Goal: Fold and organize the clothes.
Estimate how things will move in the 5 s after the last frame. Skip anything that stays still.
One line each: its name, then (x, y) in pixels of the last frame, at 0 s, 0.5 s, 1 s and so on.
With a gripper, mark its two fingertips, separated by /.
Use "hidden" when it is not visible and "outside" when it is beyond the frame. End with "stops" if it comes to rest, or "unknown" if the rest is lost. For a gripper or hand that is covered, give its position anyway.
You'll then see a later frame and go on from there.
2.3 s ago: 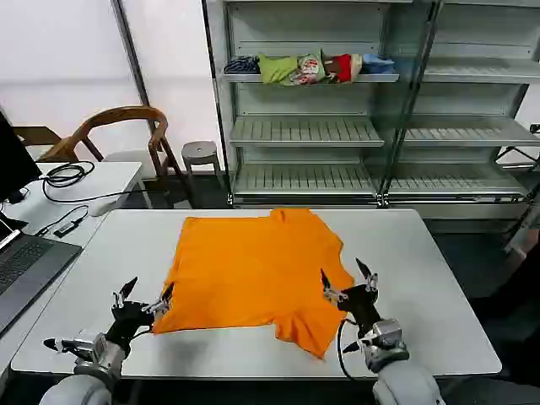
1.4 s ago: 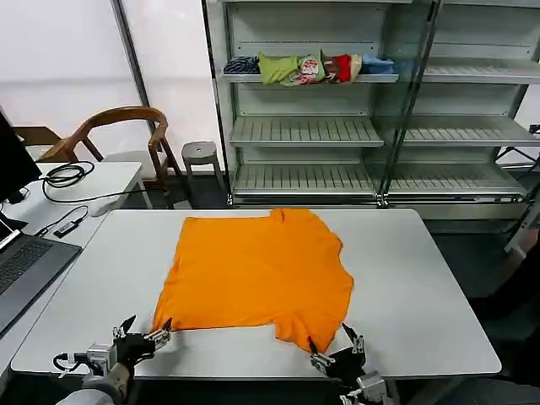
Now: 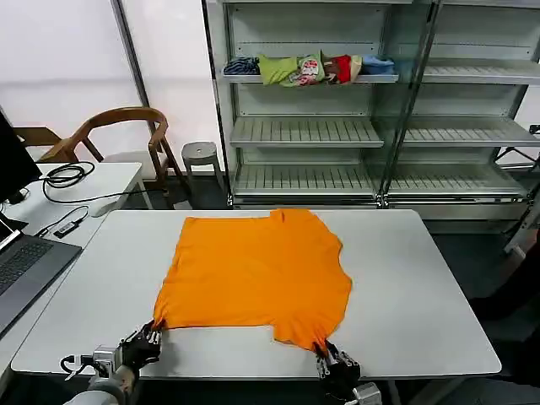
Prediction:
orange T-shirt: (260, 276) (259, 276) (260, 268) (261, 260) (261, 256) stops
robot's left gripper: (160, 321)/(161, 321) (164, 313)/(165, 313) (170, 287)/(171, 287) (175, 266)/(175, 266) (176, 255)/(177, 255) (168, 256)/(186, 255) (165, 253)/(189, 253) (151, 250)/(176, 250) (157, 263)/(184, 263) (173, 270)/(173, 270) (174, 274)/(174, 274)
robot's right gripper: (319, 345)/(319, 345) (323, 324)/(323, 324) (324, 291)/(324, 291) (320, 273)/(320, 273) (315, 263)/(315, 263) (305, 263)/(324, 256) (304, 256)/(329, 247) (315, 258)/(341, 250) (323, 278)/(349, 271) (338, 283)/(338, 283) (337, 286)/(337, 286)

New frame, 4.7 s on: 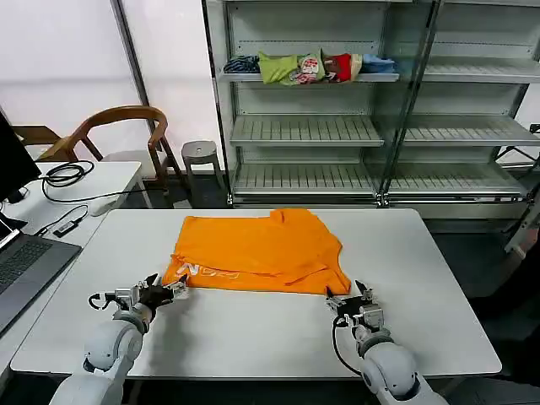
orange T-shirt: (259, 254) (259, 254) (260, 260) (262, 268) (265, 283) (265, 290) (265, 295) stops
robot's left gripper: (173, 271)/(174, 271) (173, 275)/(174, 275) (175, 279)/(176, 279) (177, 294)/(177, 294) (176, 315)/(176, 315) (172, 322)/(172, 322) (170, 325)/(170, 325) (153, 323)/(183, 329) (145, 315)/(175, 321) (141, 293)/(171, 299) (140, 265)/(169, 269)
robot's right gripper: (338, 285)/(338, 285) (337, 286)/(337, 286) (338, 289)/(338, 289) (339, 308)/(339, 308) (344, 326)/(344, 326) (350, 332)/(350, 332) (352, 335)/(352, 335) (339, 346)/(368, 334) (348, 334)/(378, 323) (350, 296)/(381, 288) (333, 255)/(361, 248)

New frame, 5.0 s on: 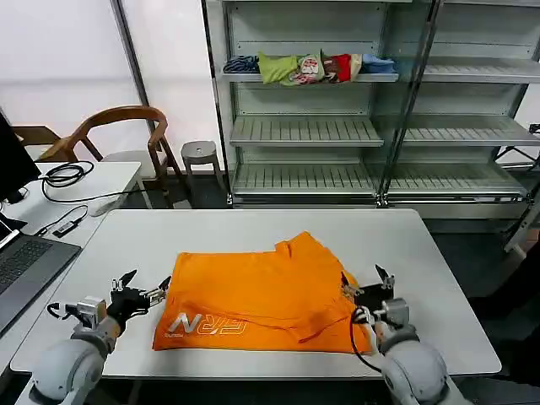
orange T-shirt: (265, 299) (265, 299) (265, 299) (265, 299) (265, 299) (264, 299) (264, 299) (263, 298) (262, 300) (262, 305) (262, 310)
robot's left gripper: (140, 265)/(169, 269) (152, 250)/(178, 254) (165, 245)/(189, 249) (167, 247)/(191, 251) (174, 249)/(187, 251) (182, 253)/(182, 253) (184, 254)/(184, 254) (182, 248)/(182, 248) (177, 257)/(177, 257) (175, 266)/(176, 266) (175, 274)/(176, 274)
robot's right gripper: (333, 255)/(361, 248) (310, 232)/(334, 225) (298, 228)/(321, 221) (293, 234)/(315, 228) (293, 235)/(314, 230) (300, 236)/(300, 236) (299, 237)/(299, 237) (306, 231)/(306, 231) (312, 237)/(312, 237) (317, 254)/(317, 254) (321, 269)/(321, 269)

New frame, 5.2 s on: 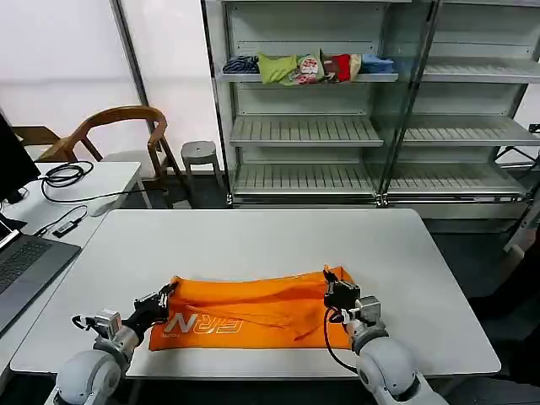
orange T-shirt: (262, 312) (263, 313) (264, 314) (264, 315) (264, 315) (264, 315) (262, 315) (258, 314) (239, 312) (220, 309) (236, 308)
robot's left gripper: (176, 280)/(177, 280) (177, 288)/(178, 288) (164, 291)/(190, 297) (157, 286)/(185, 291) (148, 296)/(179, 294) (152, 302)/(183, 298) (170, 307)/(171, 307) (171, 306)/(172, 306) (136, 295)/(137, 295) (133, 277)/(134, 277) (209, 277)/(210, 277)
robot's right gripper: (323, 270)/(323, 270) (322, 279)/(322, 279) (312, 290)/(339, 281) (321, 284)/(350, 275) (332, 285)/(363, 276) (334, 286)/(365, 278) (334, 285)/(365, 276) (335, 283)/(365, 275) (335, 280)/(365, 271) (339, 280)/(370, 271) (361, 280)/(393, 272)

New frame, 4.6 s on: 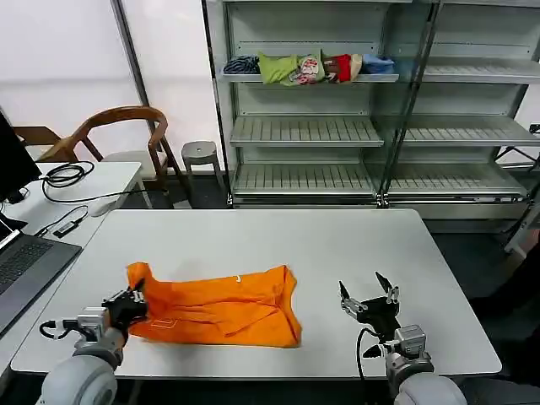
orange T-shirt: (216, 309) (241, 308) (244, 309) (246, 310) (246, 310) (246, 310) (246, 310) (246, 310) (246, 309) (245, 308) (235, 307)
robot's left gripper: (148, 276)/(148, 276) (221, 277)/(222, 277) (236, 274)/(262, 278) (258, 273)/(286, 277) (236, 256)/(265, 258) (188, 278)/(218, 279) (184, 292)/(213, 292) (185, 299)/(214, 298) (200, 302)/(201, 302) (206, 305)/(207, 305) (202, 301)/(202, 301)
robot's right gripper: (342, 280)/(373, 271) (366, 280)/(399, 273) (380, 281)/(414, 275) (381, 280)/(415, 274) (372, 274)/(406, 268) (363, 266)/(396, 259) (361, 267)/(394, 260) stops

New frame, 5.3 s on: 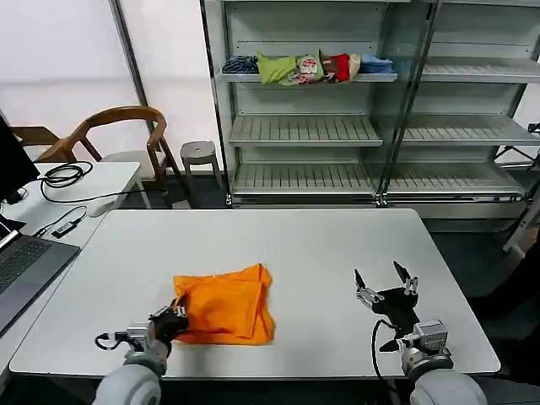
orange T-shirt: (224, 307) (145, 303) (110, 297) (97, 293) (118, 295) (164, 301) (209, 306) (239, 303) (262, 302) (273, 305) (273, 305)
robot's left gripper: (185, 292)/(185, 292) (108, 278)/(109, 278) (91, 258)/(92, 258) (72, 249)/(74, 249) (147, 279)/(148, 279) (225, 289)/(226, 289) (248, 275)/(249, 275) (274, 270)/(288, 274) (277, 256)/(308, 266) (247, 240)/(278, 248) (175, 228)/(208, 233)
robot's right gripper: (355, 268)/(387, 260) (349, 265)/(382, 257) (353, 268)/(386, 260) (352, 270)/(385, 263) (359, 274)/(392, 267) (366, 273)/(400, 265) (370, 265)/(403, 257) (373, 257)/(407, 250) (374, 254)/(409, 247) (370, 251)/(404, 244) (368, 246)/(400, 239)

